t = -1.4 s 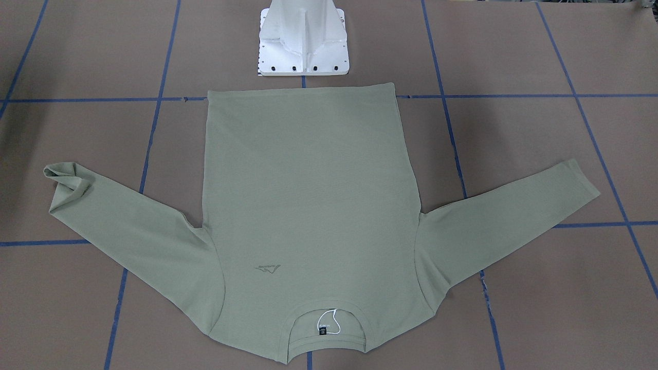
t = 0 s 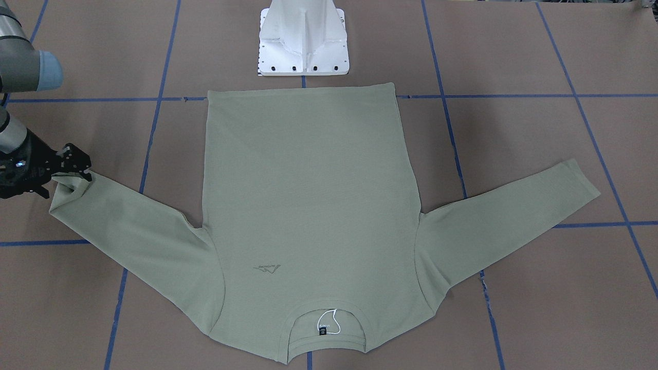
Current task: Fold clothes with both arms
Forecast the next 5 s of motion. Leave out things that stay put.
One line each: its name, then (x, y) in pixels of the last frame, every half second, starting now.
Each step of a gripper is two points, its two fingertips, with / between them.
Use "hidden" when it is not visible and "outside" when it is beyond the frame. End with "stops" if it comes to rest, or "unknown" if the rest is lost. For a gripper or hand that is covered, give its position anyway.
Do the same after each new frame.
green long-sleeved shirt: (316, 225) (316, 225) (316, 225) (316, 225) (316, 225) (319, 226) (324, 226) (330, 224) (337, 223) stops
robot's right gripper: (88, 180)/(49, 196) (104, 180)/(66, 195) (97, 180)/(59, 194) (83, 184)/(62, 192) (75, 186)/(74, 186) (93, 180)/(92, 180) (162, 191)/(161, 191) (265, 199)/(264, 199) (379, 191)/(378, 192) (409, 187)/(408, 187) (420, 207)/(417, 208)

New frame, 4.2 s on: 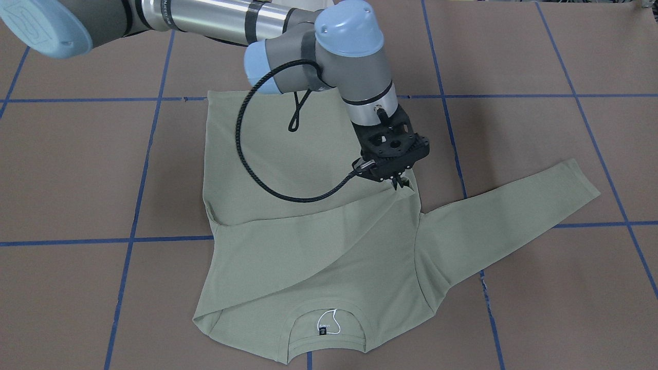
robot's left gripper: outside outside outside outside outside/(645, 171) (642, 181)/(610, 183) (624, 179)/(595, 186) (603, 174)/(576, 182) (596, 173)/(568, 181) stops
robot's right gripper: (397, 187)/(396, 187) (411, 193)/(410, 193) (432, 209)/(421, 215) (462, 200)/(424, 218) (424, 191)/(381, 206) (323, 178)/(277, 185) (238, 183)/(190, 186) (200, 180)/(152, 185) (190, 180)/(143, 185) stops

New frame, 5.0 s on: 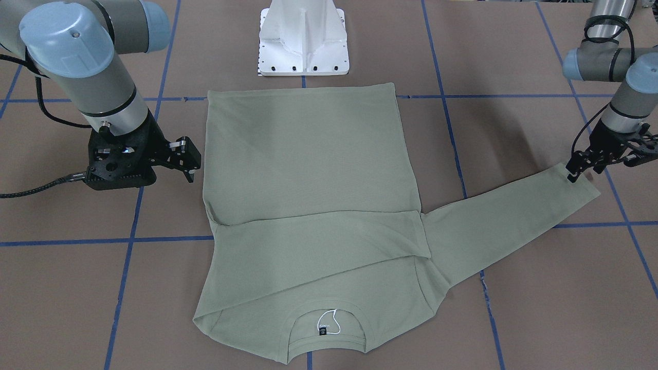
green long-sleeved shirt: (339, 223) (339, 223) (339, 223) (339, 223) (339, 223) (338, 223) (337, 223) (332, 223) (324, 224) (319, 224) (314, 224)
robot's left gripper: (595, 173)/(570, 181) (594, 173)/(570, 181) (593, 173)/(570, 181) (590, 174)/(571, 181) (584, 178)/(574, 181) (577, 179)/(576, 179) (562, 174)/(561, 174) (523, 171)/(521, 171) (461, 202)/(459, 202) (349, 209)/(347, 209) (262, 178)/(261, 179)
robot's right gripper: (190, 179)/(143, 184) (191, 179)/(143, 184) (191, 179)/(143, 184) (191, 178)/(143, 183) (191, 178)/(143, 183) (190, 178)/(142, 183) (169, 176)/(120, 180) (120, 181)/(68, 186) (79, 177)/(27, 183) (72, 175)/(19, 180) (73, 175)/(21, 180)

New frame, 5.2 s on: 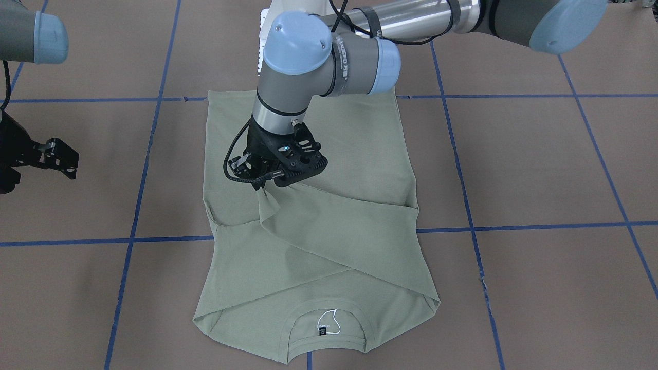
robot's left gripper: (257, 186)/(255, 187) (239, 196)/(238, 197) (227, 185)/(202, 191) (264, 191)/(227, 197) (337, 167)/(301, 170) (388, 127)/(351, 127) (401, 109)/(363, 108) (401, 104)/(363, 103) stops
robot's right gripper: (73, 175)/(22, 179) (75, 176)/(23, 180) (75, 176)/(23, 181) (81, 179)/(30, 185) (139, 169)/(96, 174) (200, 131)/(164, 132) (225, 106)/(192, 106) (227, 103)/(196, 103) (228, 103)/(201, 103) (222, 104)/(207, 104) (221, 104)/(206, 104)

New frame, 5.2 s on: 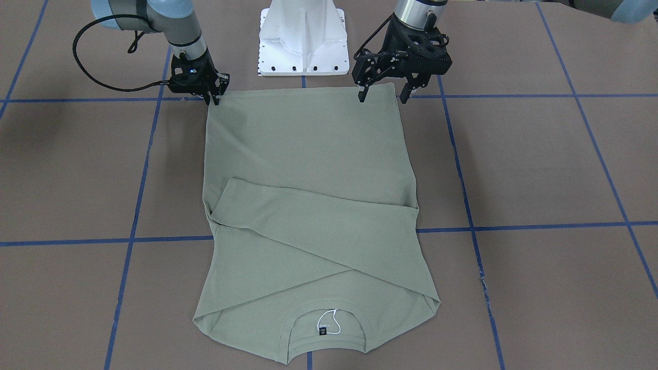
robot's left gripper: (400, 103)/(362, 101) (400, 103)/(362, 102) (398, 98)/(362, 99) (393, 82)/(363, 86) (397, 83)/(369, 89) (401, 87)/(374, 91) (399, 88)/(375, 92) (399, 90)/(376, 93) (395, 91)/(380, 94) (386, 91)/(385, 91) (385, 74)/(384, 75)
robot's right gripper: (220, 104)/(208, 104) (215, 101)/(215, 101) (222, 90)/(222, 90) (226, 87)/(225, 87) (226, 87)/(225, 87) (225, 87)/(225, 87) (225, 87)/(225, 87) (225, 87)/(224, 87) (225, 88)/(224, 88) (224, 87)/(224, 88) (217, 81)/(217, 81)

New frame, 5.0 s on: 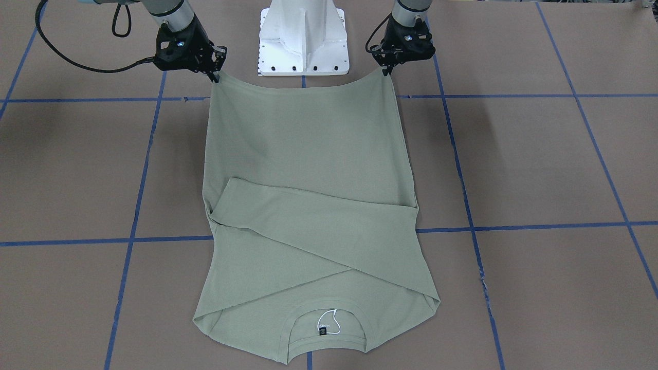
green long-sleeved shirt: (313, 221) (305, 177) (299, 149) (300, 160) (302, 179) (303, 196) (302, 200) (302, 205) stops
robot's left gripper: (385, 74)/(384, 74) (388, 38)/(387, 38) (383, 11)/(382, 11) (383, 22)/(382, 22) (400, 65)/(398, 65) (409, 110)/(407, 110) (425, 158)/(424, 159) (431, 202)/(430, 202) (425, 227)/(424, 227) (422, 232)/(421, 232) (430, 230)/(415, 236)
robot's right gripper: (217, 81)/(216, 81) (195, 50)/(194, 51) (187, 17)/(186, 17) (192, 44)/(191, 44) (185, 95)/(184, 95) (183, 158)/(182, 158) (182, 192)/(181, 192) (189, 218)/(188, 218) (181, 248)/(180, 248) (191, 254)/(191, 254) (209, 250)/(192, 249)

